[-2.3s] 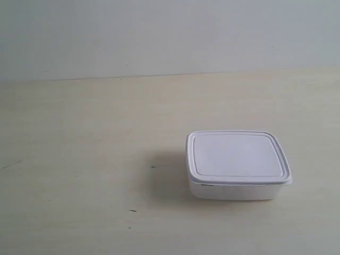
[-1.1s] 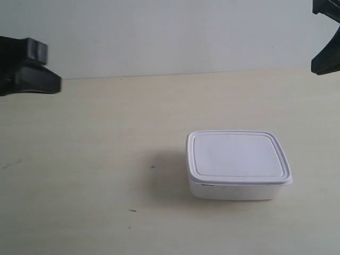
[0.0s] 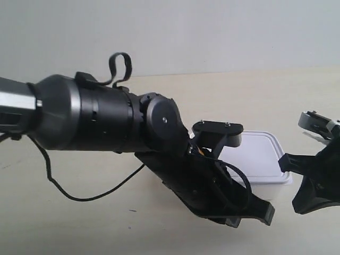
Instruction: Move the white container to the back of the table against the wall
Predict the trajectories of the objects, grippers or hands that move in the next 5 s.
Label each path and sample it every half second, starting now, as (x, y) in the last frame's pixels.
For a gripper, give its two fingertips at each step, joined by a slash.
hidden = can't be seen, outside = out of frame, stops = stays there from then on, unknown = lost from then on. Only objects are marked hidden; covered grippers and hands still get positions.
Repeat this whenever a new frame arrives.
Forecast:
white lidded plastic container: (237, 165) (237, 164) (236, 161) (230, 145) (224, 125) (219, 105) (216, 92) (213, 86) (209, 82) (206, 78) (205, 76)
robot's left gripper: (239, 223)/(240, 223) (238, 219)/(239, 219) (236, 207)/(236, 207) (215, 183)/(216, 183) (218, 159)/(218, 159) (212, 130)/(213, 130) (210, 110)/(210, 110) (210, 102)/(210, 102) (210, 100)/(210, 101) (210, 114)/(211, 114) (210, 116)/(211, 116)
robot's right gripper: (294, 210)/(294, 210) (283, 205)/(283, 205) (279, 195)/(280, 195) (266, 176)/(266, 176) (255, 154)/(255, 155) (241, 127)/(242, 127) (233, 112)/(233, 112) (219, 108)/(219, 108) (214, 100)/(214, 100) (210, 96)/(210, 96) (211, 91)/(211, 91)

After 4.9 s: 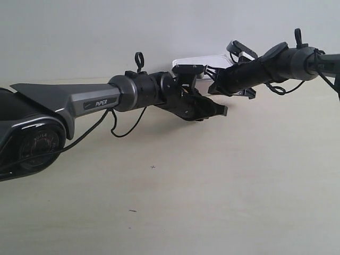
robot's left gripper: (210, 116)/(211, 116) (210, 117)/(211, 117) (208, 117)/(209, 117) (207, 119)/(208, 119) (208, 120)/(209, 120) (209, 121)/(209, 121) (195, 115)/(196, 116) (69, 96)/(70, 97) outside outside outside
robot's right gripper: (210, 91)/(211, 91) (207, 86)/(207, 87) (207, 92)/(207, 92) (208, 92)/(208, 92) (208, 89)/(208, 90) (215, 86)/(215, 86) (232, 71)/(232, 71) (331, 78)/(332, 78) outside outside outside

